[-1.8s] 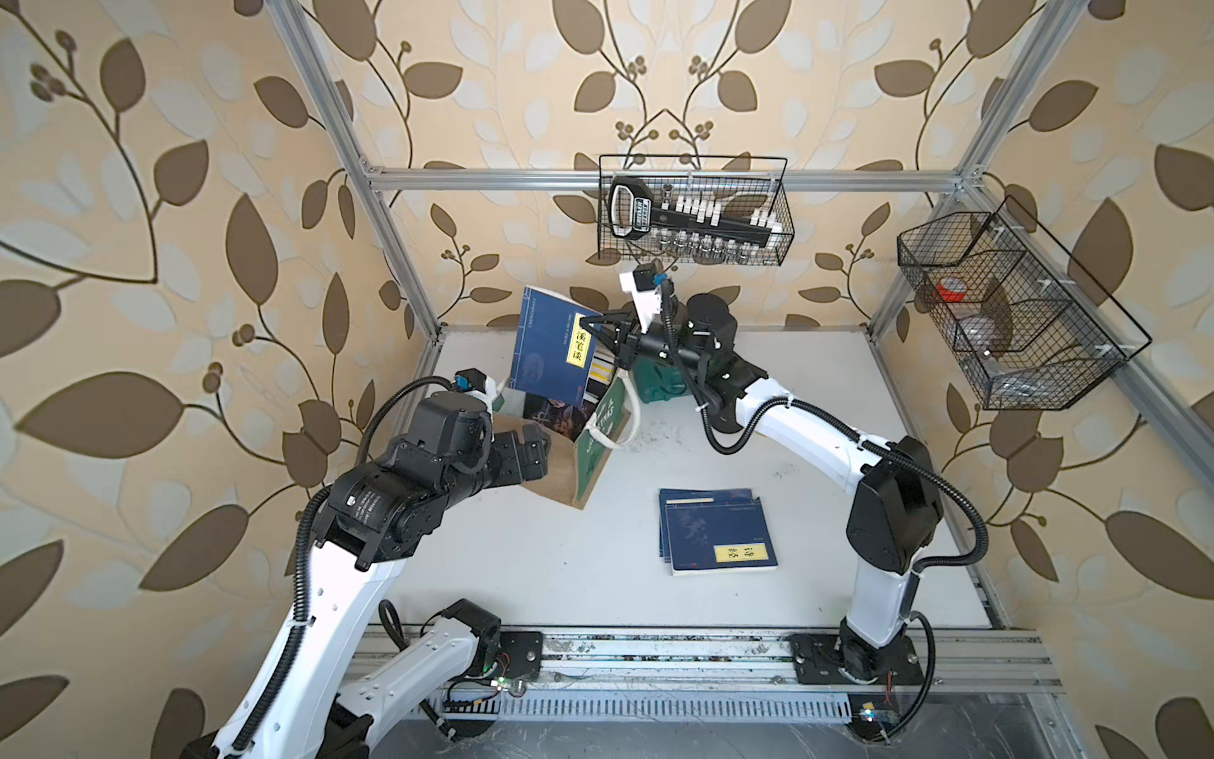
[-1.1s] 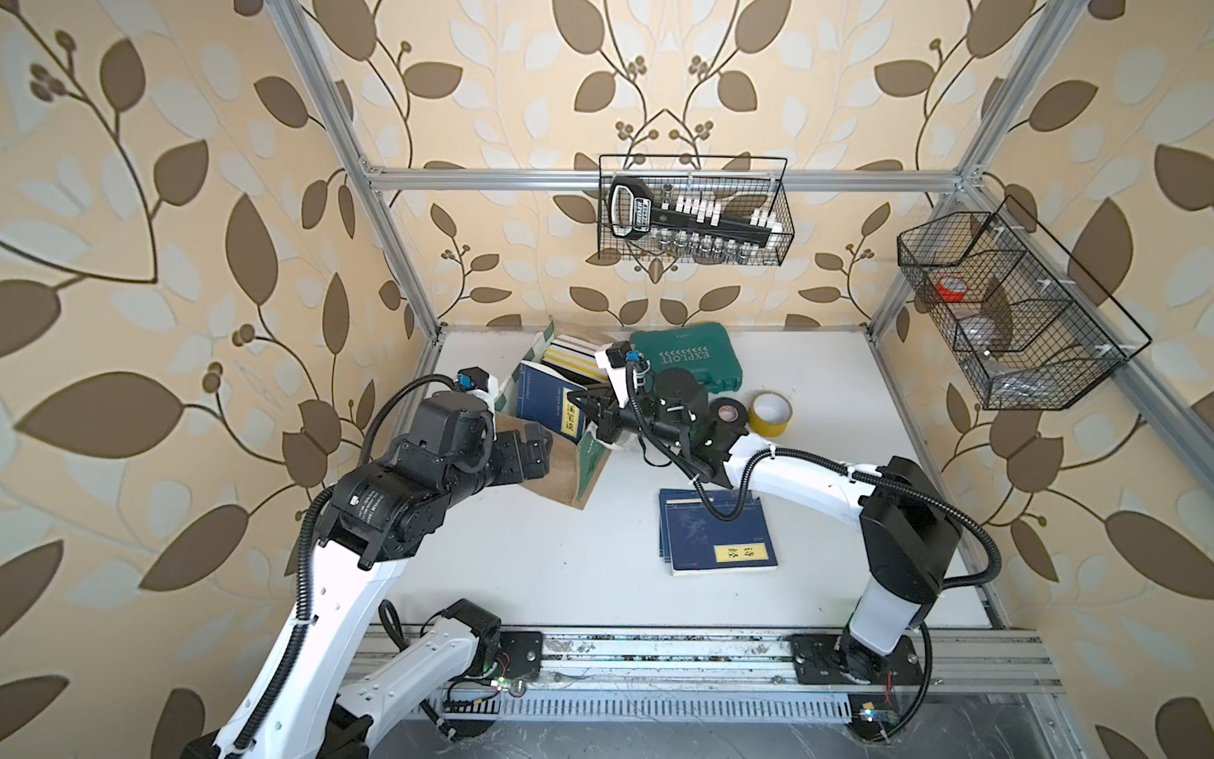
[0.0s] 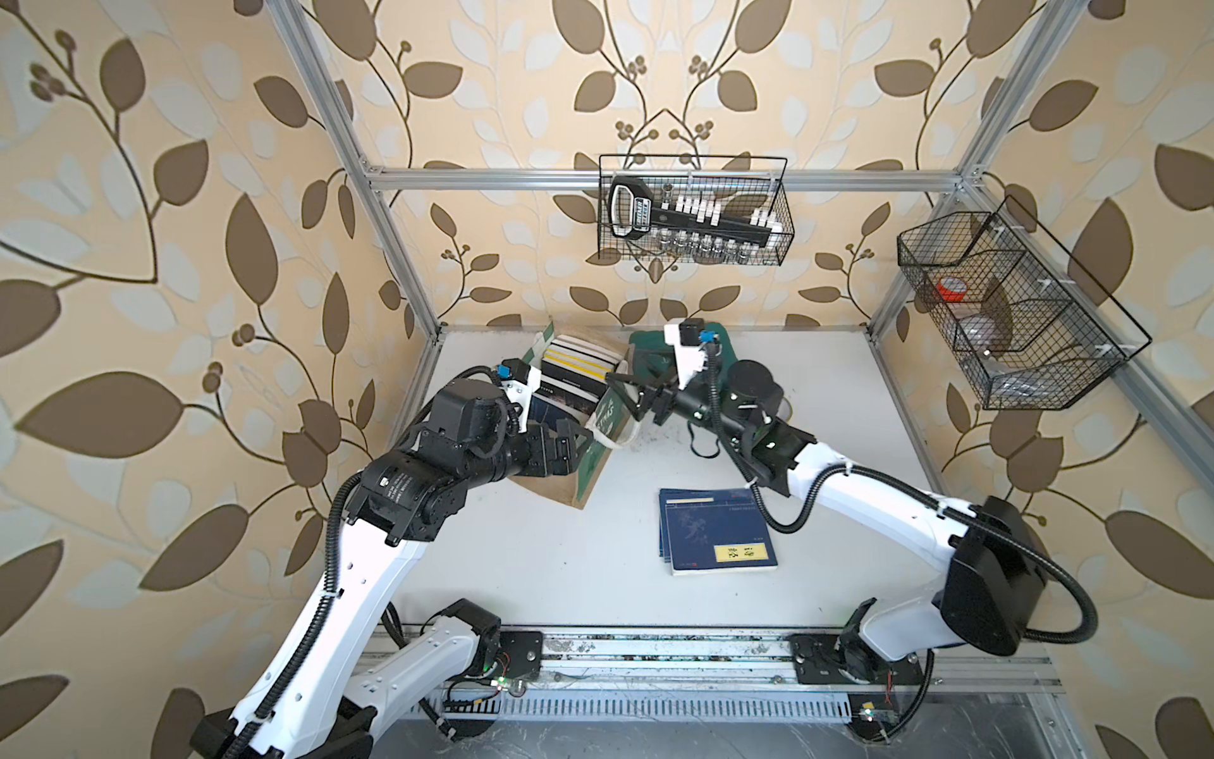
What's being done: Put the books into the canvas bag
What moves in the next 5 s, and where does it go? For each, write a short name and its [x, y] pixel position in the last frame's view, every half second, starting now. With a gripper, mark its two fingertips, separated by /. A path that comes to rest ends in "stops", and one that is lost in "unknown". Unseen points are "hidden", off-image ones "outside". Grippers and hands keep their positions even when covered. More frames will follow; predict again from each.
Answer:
robot's left gripper: [540, 436]/[590, 437] [609, 474]/[652, 493] [641, 527]/[682, 555] [659, 532]/[702, 553] [669, 531]/[711, 549] [672, 526]/[714, 544] [655, 531]/[697, 551] [661, 530]/[704, 549] [671, 528]/[713, 547] stops
robot's right gripper: [607, 377]/[632, 355] [703, 408]/[739, 403] [734, 502]/[772, 512] [728, 526]/[766, 536] [726, 532]/[764, 542] [727, 531]/[765, 542] [727, 531]/[765, 542] [727, 529]/[765, 540] [733, 528]/[772, 540] [734, 530]/[774, 543] [726, 535]/[761, 546]

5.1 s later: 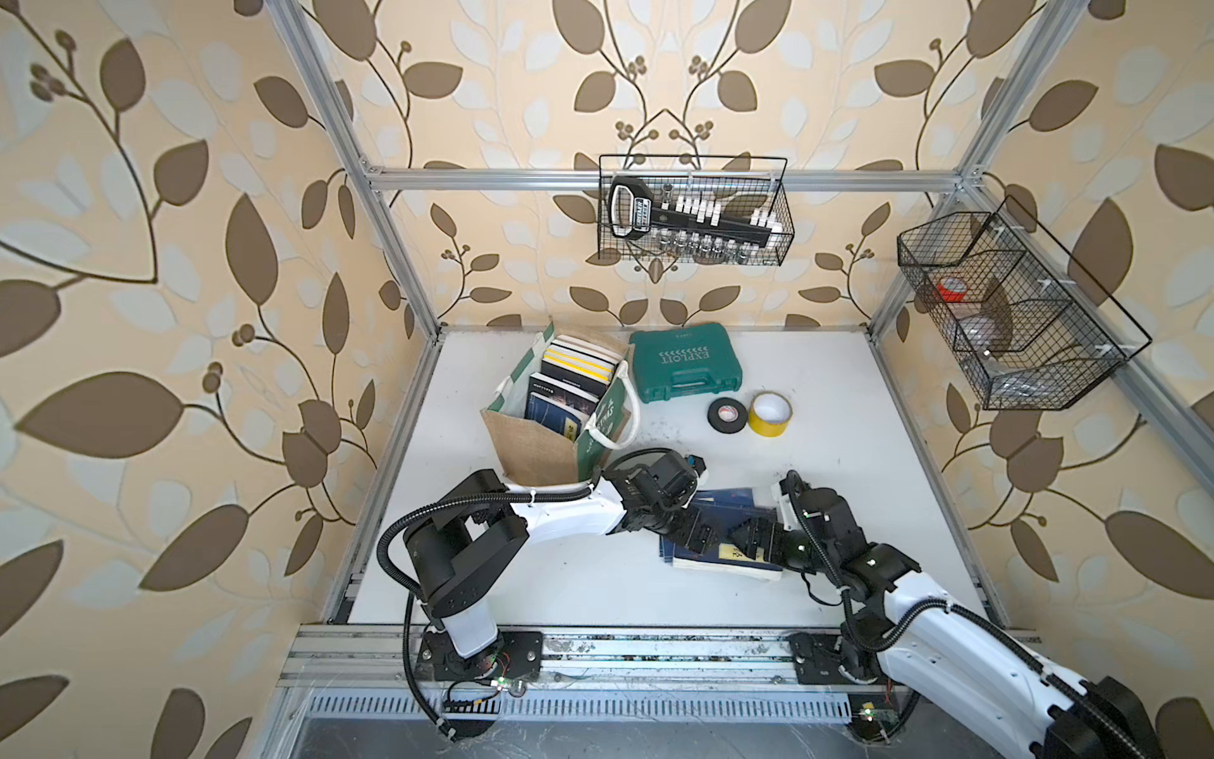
blue book with yellow label: [728, 535] [723, 529] [723, 528] [723, 528] [707, 404] [634, 334] [575, 374] [577, 388] [584, 353] [574, 408] [565, 419]
robot's left gripper: [678, 523]/[719, 541] [677, 516]/[719, 533] [680, 517]/[721, 534] [679, 519]/[720, 536] [652, 467]/[697, 492] [545, 445]/[596, 460] [521, 420]/[577, 426] stops
robot's right gripper: [727, 535]/[760, 546] [727, 526]/[754, 531] [732, 517]/[749, 518] [745, 517]/[747, 517] [741, 380]/[743, 380] [642, 295]/[643, 293] [577, 371]/[578, 370] [591, 367]/[592, 365] [595, 342]/[596, 340] [574, 394]/[576, 392] [562, 410]/[564, 408]

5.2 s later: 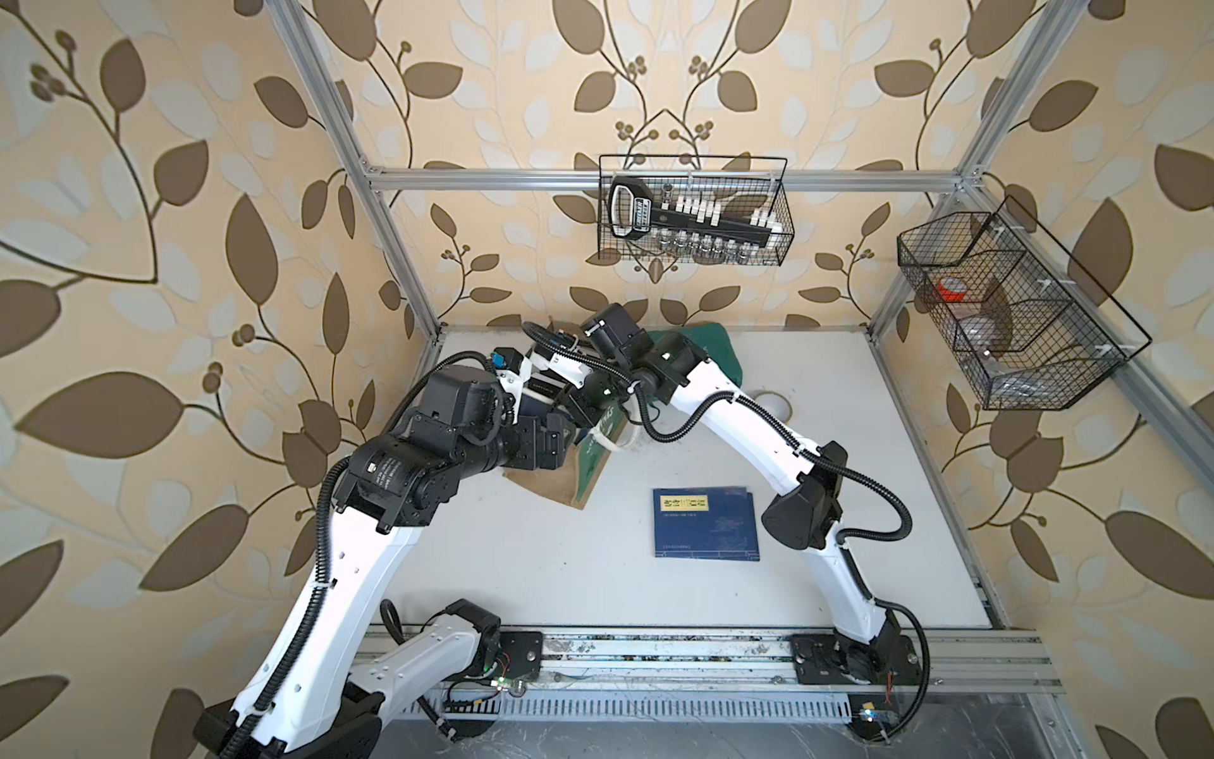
robot's left gripper: [517, 425]/[572, 431] [516, 425]/[572, 430] [566, 459]/[609, 467] [631, 505]/[669, 527] [643, 522]/[685, 538] [638, 523]/[682, 534] [650, 520]/[694, 527] [664, 516]/[707, 524] [661, 519]/[704, 527] [660, 515]/[704, 524] [669, 523]/[711, 533]
robot's right gripper: [546, 421]/[553, 412] [543, 420]/[561, 403] [642, 396]/[673, 376] [727, 472]/[767, 472] [738, 494]/[778, 502] [740, 495]/[777, 505] [736, 496]/[773, 507] [737, 501]/[772, 514] [724, 515]/[758, 526] [722, 514]/[756, 525] [730, 510]/[766, 524]

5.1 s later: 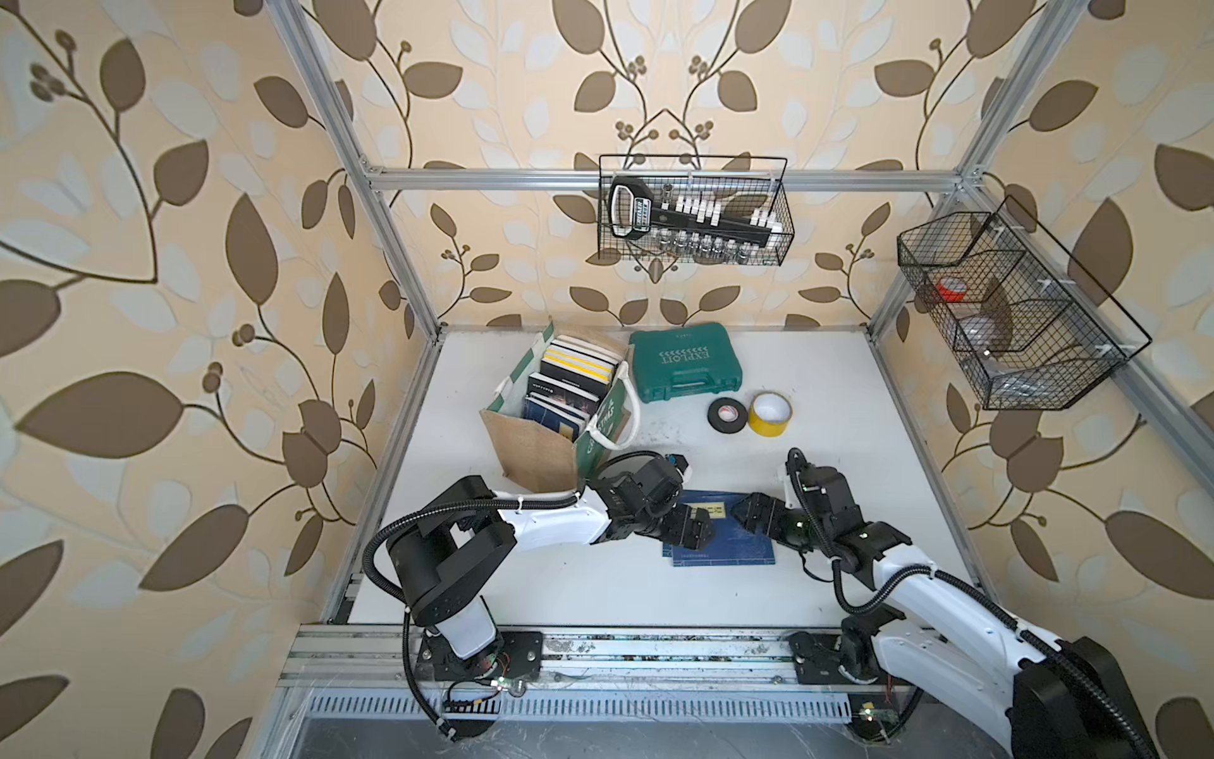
blue book with yellow label: [721, 528] [718, 526] [712, 524] [711, 518] [711, 512] [714, 509] [716, 508] [718, 492] [713, 427] [646, 347] [550, 353]
robot's left gripper: [670, 523]/[713, 533] [674, 520]/[716, 531] [666, 519]/[708, 530] [663, 517]/[706, 529] [664, 515]/[706, 526] [670, 517]/[712, 529] [673, 516]/[714, 528] [673, 516]/[714, 529] [675, 465]/[721, 484] [542, 421]/[597, 430] [489, 406]/[551, 421]
robot's right gripper: [732, 511]/[767, 526] [735, 527]/[774, 544] [722, 541]/[760, 553] [725, 533]/[758, 545] [729, 521]/[758, 532] [730, 515]/[756, 523] [737, 512]/[762, 519] [751, 504]/[753, 505] [755, 437]/[758, 437] [675, 340]/[676, 338] [581, 347]/[583, 345]

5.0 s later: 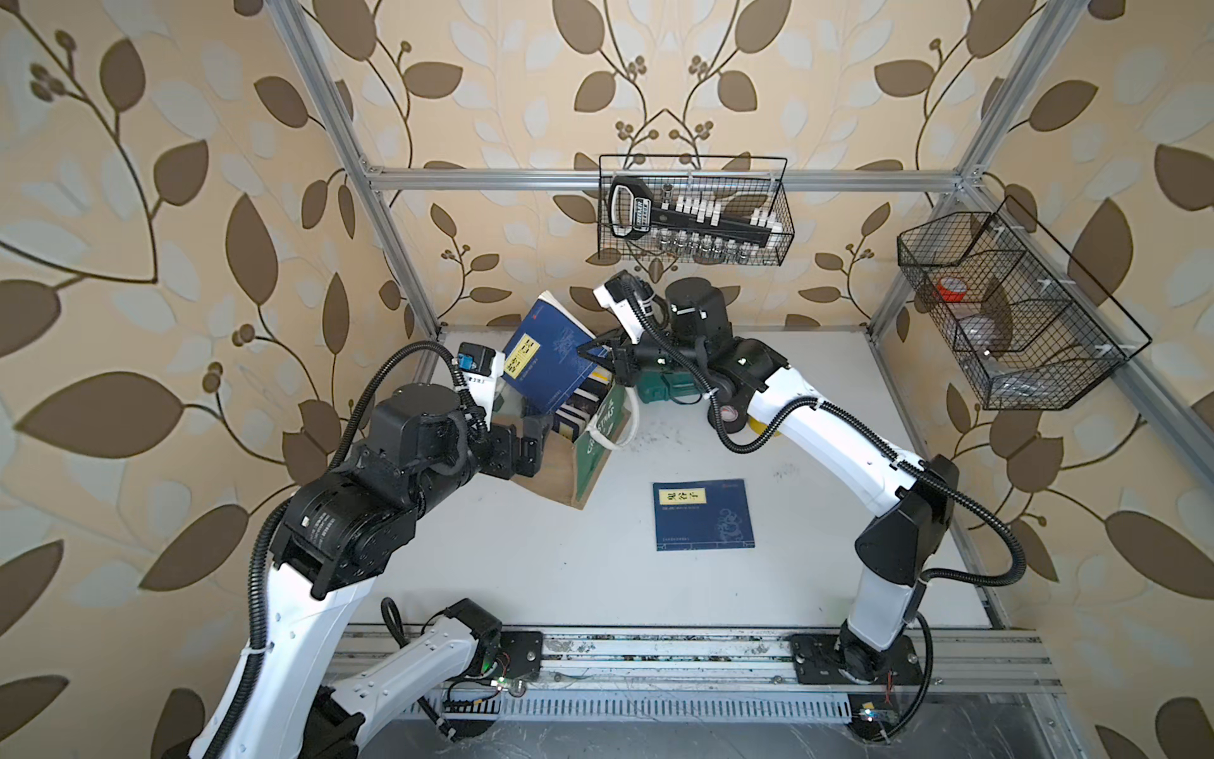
blue book with yellow label: [550, 353] [567, 391] [551, 407] [547, 420] stops
robot's left gripper: [489, 406]/[551, 421] [490, 413]/[552, 429] [500, 419]/[560, 435] [502, 418]/[561, 434] [498, 420]/[558, 435] [499, 423]/[559, 437] [538, 444]/[588, 465] [601, 494]/[638, 518] [614, 513]/[660, 532] [640, 517]/[684, 530] [654, 515]/[697, 525]
robot's right gripper: [581, 347]/[583, 345] [591, 383]/[593, 381] [563, 397]/[564, 395] [545, 428]/[547, 426] [540, 450]/[548, 441] [540, 437]/[559, 421] [591, 404]/[621, 383] [708, 448]/[747, 448] [722, 489]/[763, 499] [720, 509]/[760, 520] [713, 506]/[746, 515]

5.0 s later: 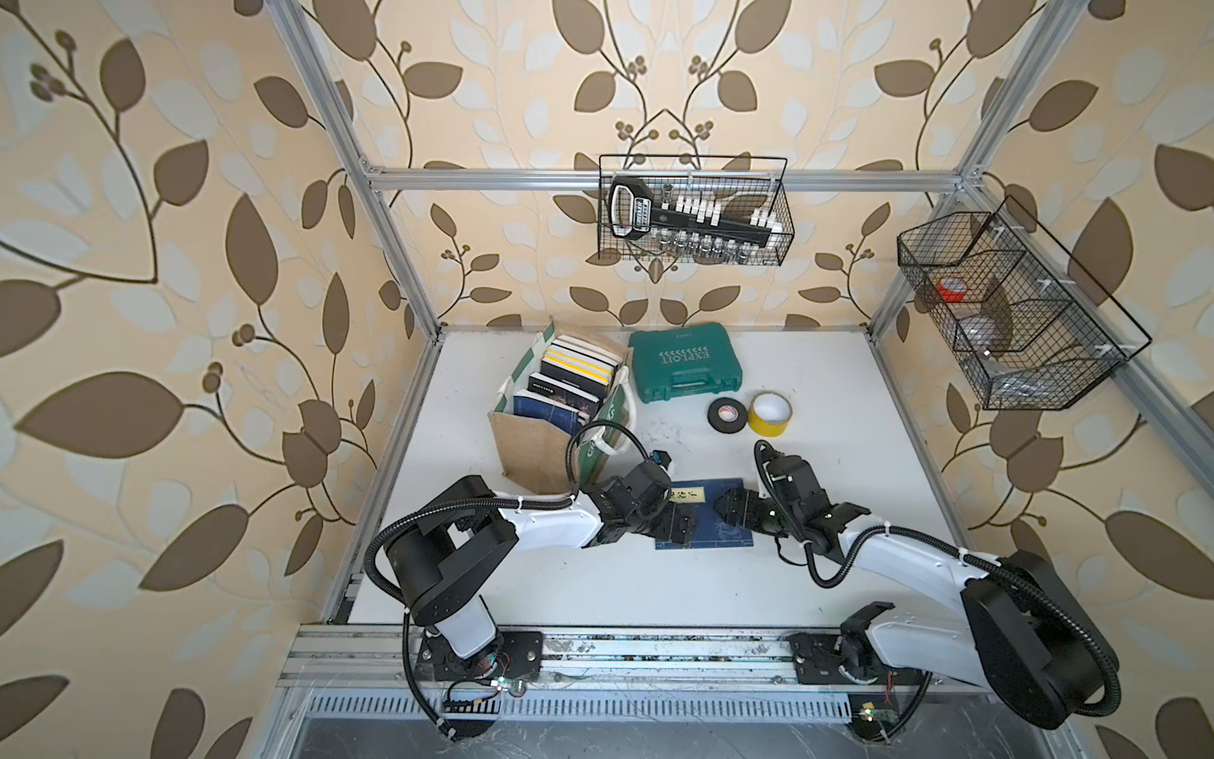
blue book with cover drawing: [702, 512] [704, 507] [706, 501] [711, 480] [703, 472] [691, 474] [676, 504] [679, 565] [675, 564] [658, 425] [598, 349]
robot's left gripper: [654, 514]/[697, 524] [654, 514]/[687, 521] [652, 516]/[694, 526] [639, 495]/[680, 497] [655, 488]/[683, 488] [657, 483]/[660, 483] [635, 514]/[637, 518] [639, 551]/[640, 555] [632, 537]/[639, 555] [546, 432]/[598, 455] [473, 431]/[537, 439]
robot's right gripper: [713, 506]/[745, 515] [729, 513]/[738, 514] [738, 502]/[740, 503] [744, 481]/[744, 482] [741, 468]/[741, 468] [735, 473]/[743, 469] [712, 497]/[715, 460] [674, 527]/[669, 494] [668, 525]/[668, 522] [674, 398]/[675, 395] [605, 306]/[606, 304]

